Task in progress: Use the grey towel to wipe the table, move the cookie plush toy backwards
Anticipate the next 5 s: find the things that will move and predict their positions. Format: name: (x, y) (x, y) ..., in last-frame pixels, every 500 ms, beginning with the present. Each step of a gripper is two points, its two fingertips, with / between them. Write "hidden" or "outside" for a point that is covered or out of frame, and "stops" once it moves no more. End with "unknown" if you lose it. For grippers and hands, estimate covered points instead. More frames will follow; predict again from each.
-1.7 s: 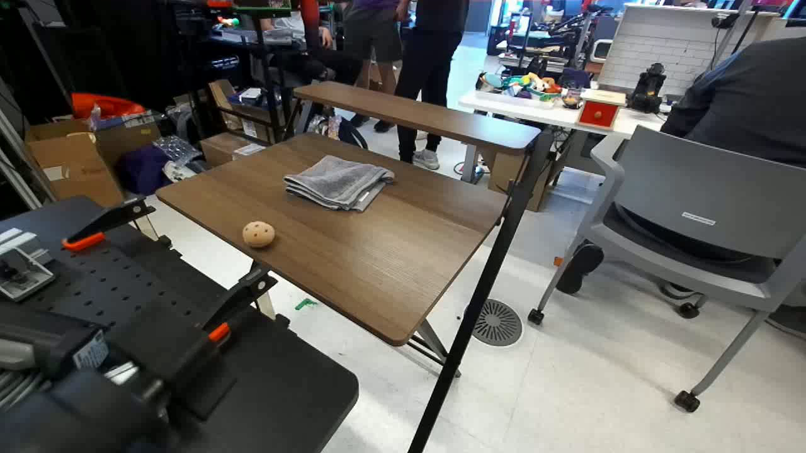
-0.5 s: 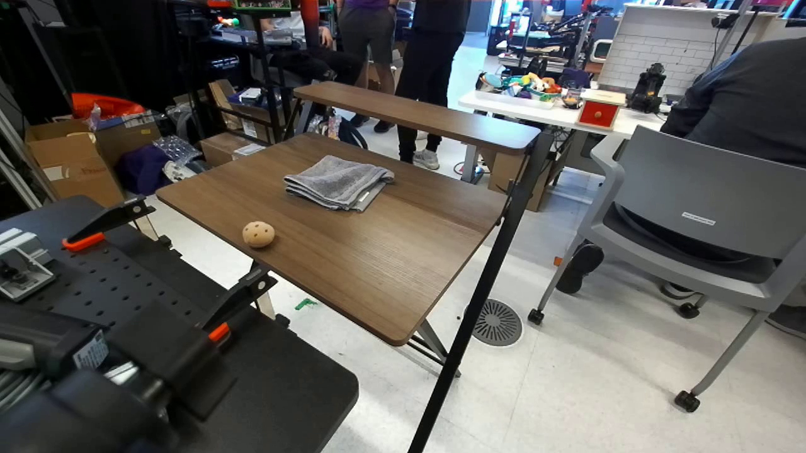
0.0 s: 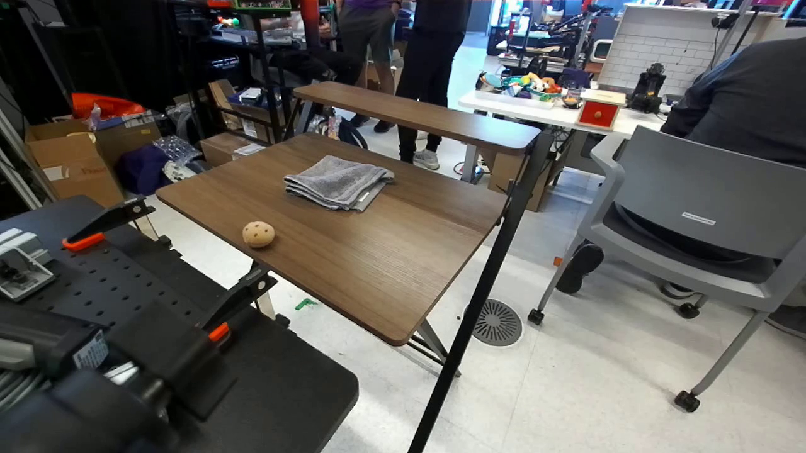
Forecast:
gripper: outside/(261, 2) outside/(261, 2) (304, 18)/outside (332, 98)/(321, 57) (351, 125)/(344, 87) (345, 145)/(334, 115) (307, 175)/(316, 150) (307, 180)/(318, 155) (340, 168)/(344, 145) (341, 200)/(347, 178) (339, 202)/(345, 180)

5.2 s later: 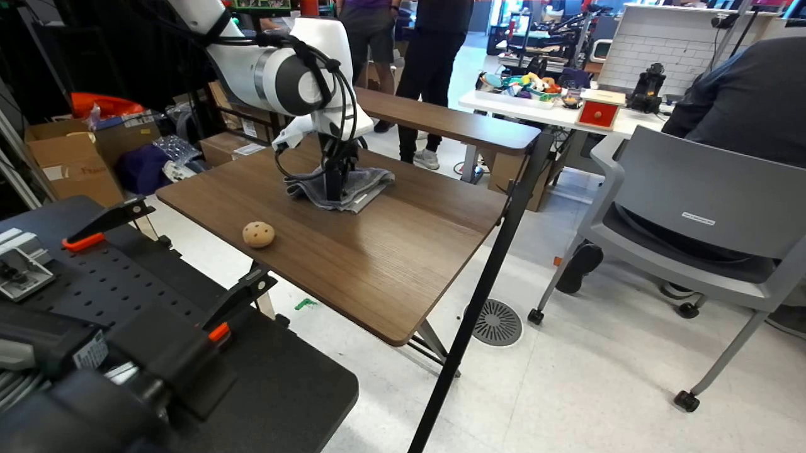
grey towel: (340, 185) (393, 194) (406, 203) (393, 219) (376, 223) (362, 215) (334, 199) (333, 178) (387, 172) (357, 159) (307, 159)
gripper: (344, 208)/(352, 187) (392, 217)/(408, 195) (417, 227)/(434, 205) (386, 233)/(396, 212) (391, 254)/(410, 236) (387, 254)/(406, 234) (330, 221)/(348, 196) (330, 195)/(346, 167) (390, 187)/(405, 158) (354, 174)/(368, 145) (292, 170)/(306, 143)

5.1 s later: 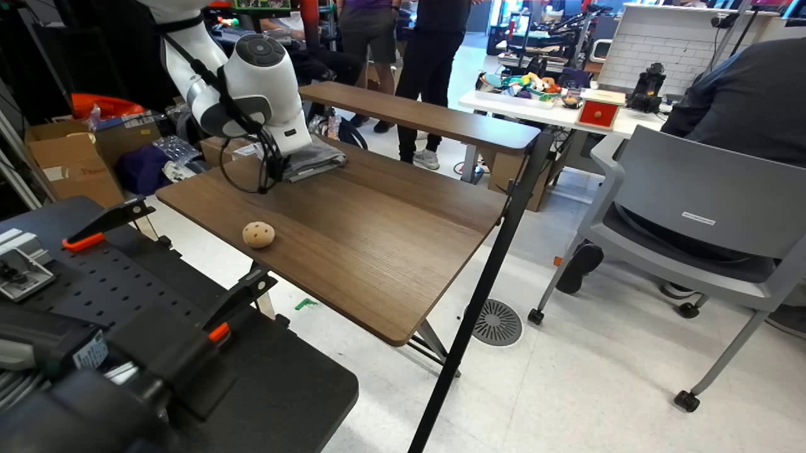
grey towel: (300, 159) (305, 174) (369, 196) (442, 217) (421, 213) stops
gripper: (288, 173)/(301, 145) (282, 196)/(296, 168) (377, 216)/(391, 186) (426, 240)/(443, 210) (390, 206)/(407, 179) (370, 165)/(387, 136) (362, 168)/(375, 140) (333, 182)/(340, 157) (324, 195)/(321, 170) (323, 209)/(311, 188) (307, 216)/(293, 195)

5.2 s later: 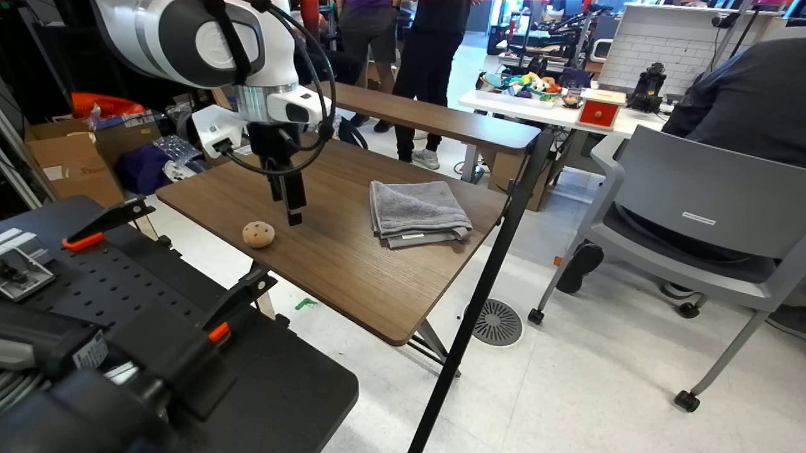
cookie plush toy: (258, 234) (258, 234) (260, 232) (265, 228) (270, 223) (277, 219) (280, 214) (280, 204) (281, 195) (303, 161) (340, 162)
gripper: (295, 222)/(280, 201) (268, 246)/(250, 223) (254, 255)/(241, 238) (244, 245)/(242, 242) (254, 239)/(249, 231) (277, 229)/(264, 207) (287, 228)/(275, 202) (288, 226)/(282, 210) (288, 216)/(286, 212) (304, 167)/(304, 163) (349, 167)/(349, 163)

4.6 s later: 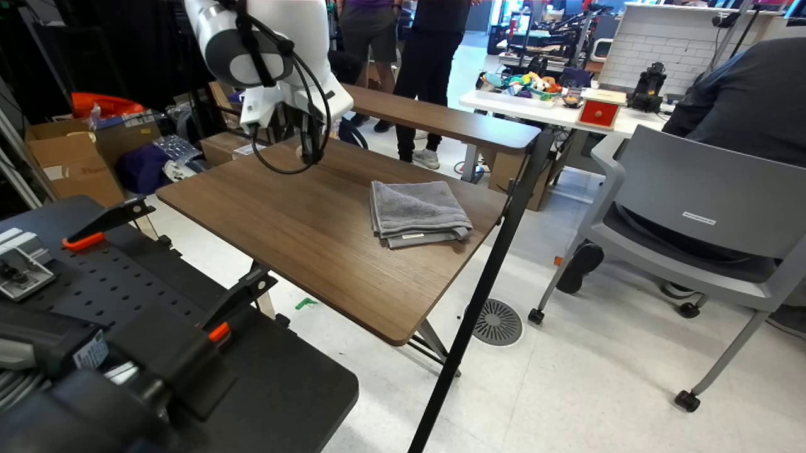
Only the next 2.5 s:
cookie plush toy: (309, 152) (348, 164) (354, 162) (358, 158) stops
gripper: (314, 163)/(314, 159) (355, 169)/(356, 165) (368, 165)/(371, 152) (361, 171)/(369, 143) (356, 169)/(364, 137) (345, 147)/(352, 112)

